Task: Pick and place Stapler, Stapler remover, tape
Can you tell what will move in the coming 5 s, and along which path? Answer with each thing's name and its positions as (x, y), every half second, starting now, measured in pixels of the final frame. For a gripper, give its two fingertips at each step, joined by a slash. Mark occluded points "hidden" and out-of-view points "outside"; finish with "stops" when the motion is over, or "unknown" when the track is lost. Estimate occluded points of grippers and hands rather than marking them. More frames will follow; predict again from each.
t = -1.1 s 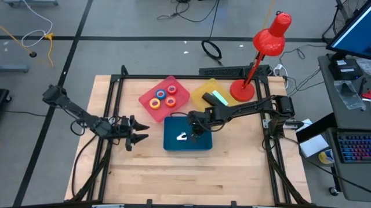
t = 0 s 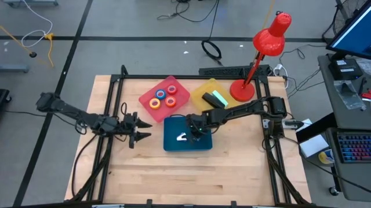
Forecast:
robot's left gripper: (152, 127)/(151, 135) (152, 129)/(152, 136) (152, 129)/(152, 136) (152, 134)/(149, 141) (150, 126)/(147, 134) (143, 118)/(141, 126) (147, 120)/(146, 128) (147, 120)/(146, 128) (144, 122)/(143, 131) stops
robot's right gripper: (194, 135)/(195, 134) (192, 136)/(195, 134) (194, 128)/(196, 125) (212, 130)/(214, 127) (226, 126)/(227, 123) (233, 121)/(233, 119) (230, 130)/(229, 127) (234, 126)/(234, 123) (235, 121)/(235, 118) stops

